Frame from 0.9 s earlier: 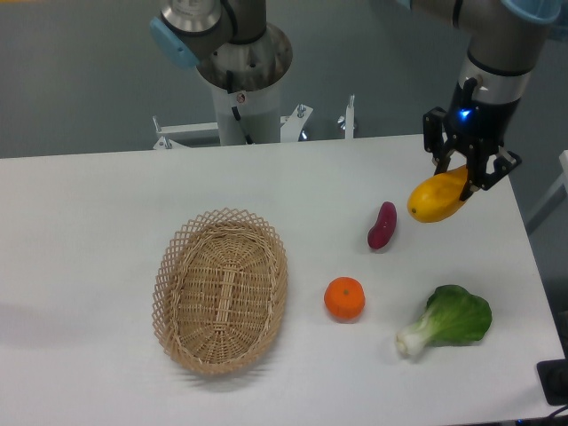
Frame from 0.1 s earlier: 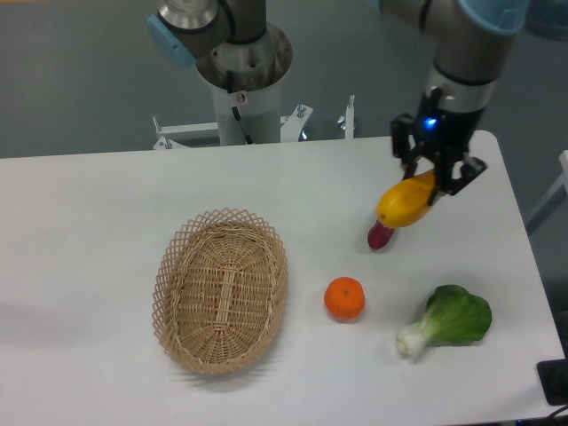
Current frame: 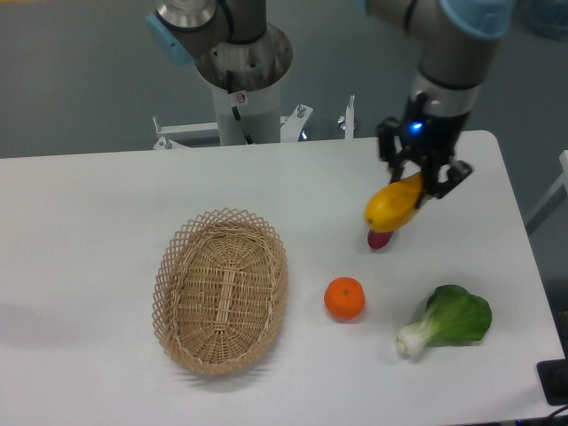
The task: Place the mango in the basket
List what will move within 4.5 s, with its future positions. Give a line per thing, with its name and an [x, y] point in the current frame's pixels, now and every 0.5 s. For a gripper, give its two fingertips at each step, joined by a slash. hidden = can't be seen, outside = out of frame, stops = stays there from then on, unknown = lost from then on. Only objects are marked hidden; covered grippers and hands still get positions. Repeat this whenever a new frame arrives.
yellow mango: [394, 204] [299, 248] [233, 282] [219, 289] [208, 294] stops
gripper: [417, 201]/[398, 188] [325, 240]/[306, 229] [250, 277]/[233, 268] [233, 288]/[217, 278] [225, 292]/[208, 281] [232, 298]/[199, 275] [236, 313]/[196, 287] [312, 312]/[264, 288] [383, 272]/[333, 243] [436, 219]/[389, 186]

